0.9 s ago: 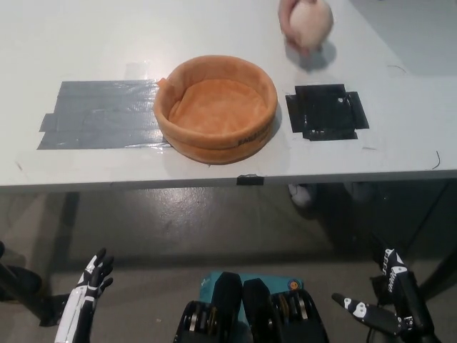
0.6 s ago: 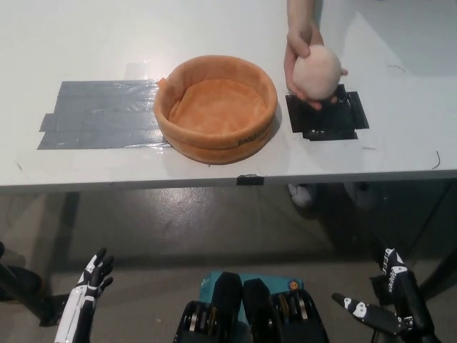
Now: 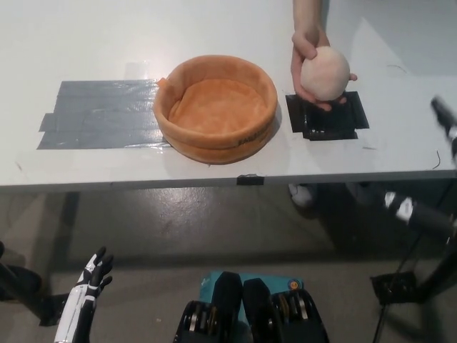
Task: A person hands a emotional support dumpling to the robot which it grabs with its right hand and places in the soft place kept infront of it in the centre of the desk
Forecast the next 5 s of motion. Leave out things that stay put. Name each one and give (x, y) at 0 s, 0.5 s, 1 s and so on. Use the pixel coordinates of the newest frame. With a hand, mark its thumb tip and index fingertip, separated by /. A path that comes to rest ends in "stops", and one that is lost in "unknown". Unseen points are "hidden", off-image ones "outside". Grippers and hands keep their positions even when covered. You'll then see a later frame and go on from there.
pale pink plush dumpling: (325, 73) (333, 68) (336, 64) (337, 63) (338, 64) (341, 58) (346, 39) hidden (228, 44) (235, 71) (245, 94)
left robot hand: (111, 278)/(105, 247) (112, 274)/(105, 244) (111, 264)/(104, 234) (111, 258)/(105, 228) (114, 252)/(105, 226) (111, 247)/(105, 223) (106, 244)/(106, 221) (105, 243)/(106, 219) (106, 241)/(107, 218) (108, 237)/(108, 213) (114, 230)/(111, 204)
right robot hand: (371, 194)/(434, 99) (381, 74)/(453, 0) (348, 27)/(406, 0) (317, 53)/(344, 0) (324, 79)/(328, 22) (328, 79)/(333, 27) (327, 49)/(344, 10) outside (208, 55)/(214, 26) (214, 77)/(226, 29) (206, 60)/(231, 0)
human hand: (313, 56)/(330, 109) (288, 59)/(338, 106) (282, 59)/(341, 104) (281, 59)/(341, 103) (281, 57)/(327, 105) (285, 53)/(322, 103) (288, 49)/(321, 94) outside outside outside outside

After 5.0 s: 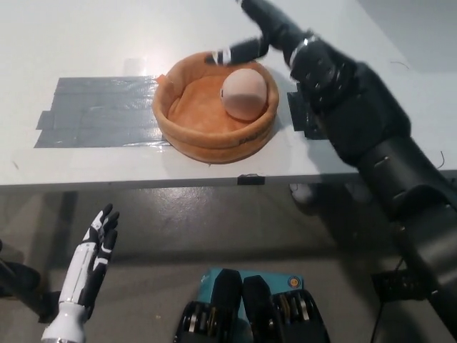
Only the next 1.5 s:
left robot hand: (114, 230)/(111, 204) (112, 219)/(112, 195) (114, 218)/(116, 195) (126, 243)/(126, 224)
right robot hand: (206, 60)/(231, 0) (230, 70)/(268, 0) (310, 198)/(342, 114) (346, 272)/(389, 211)

